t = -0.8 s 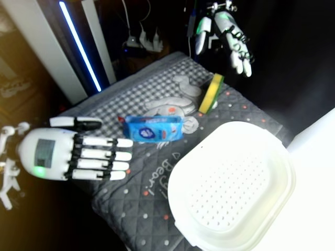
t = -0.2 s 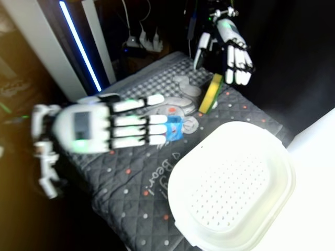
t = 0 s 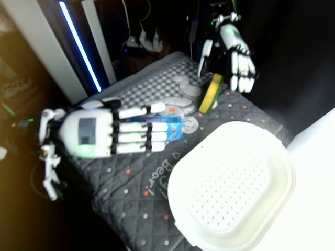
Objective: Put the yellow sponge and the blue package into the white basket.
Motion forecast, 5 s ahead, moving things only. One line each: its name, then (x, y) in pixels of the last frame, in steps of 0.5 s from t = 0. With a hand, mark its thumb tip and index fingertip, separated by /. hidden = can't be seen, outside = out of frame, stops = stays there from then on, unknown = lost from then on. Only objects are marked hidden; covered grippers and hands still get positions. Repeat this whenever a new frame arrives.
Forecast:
yellow and green sponge: (211, 94) (211, 94) (211, 96) (203, 95) (214, 78) (230, 101) (246, 123) (259, 144) (256, 161) (254, 170) (254, 170)
blue package: (152, 129) (152, 129) (154, 126) (151, 129) (156, 136) (180, 152) (203, 167) (221, 182) (219, 196) (217, 204) (217, 204)
left robot hand: (120, 103)/(165, 107) (133, 108)/(174, 111) (137, 112)/(177, 114) (144, 120)/(175, 122) (150, 128)/(182, 132) (178, 142)/(210, 150) (206, 156)/(238, 168) (220, 160)/(255, 175) (181, 126)/(230, 136) (148, 103)/(198, 111) (121, 97)/(157, 105)
right robot hand: (199, 76)/(233, 90) (198, 89)/(225, 107) (201, 98)/(226, 116) (203, 88)/(216, 102) (214, 71)/(219, 97) (221, 96)/(248, 124) (229, 120)/(277, 151) (231, 132)/(298, 164) (206, 94)/(287, 121) (190, 65)/(276, 86) (189, 48)/(267, 62)

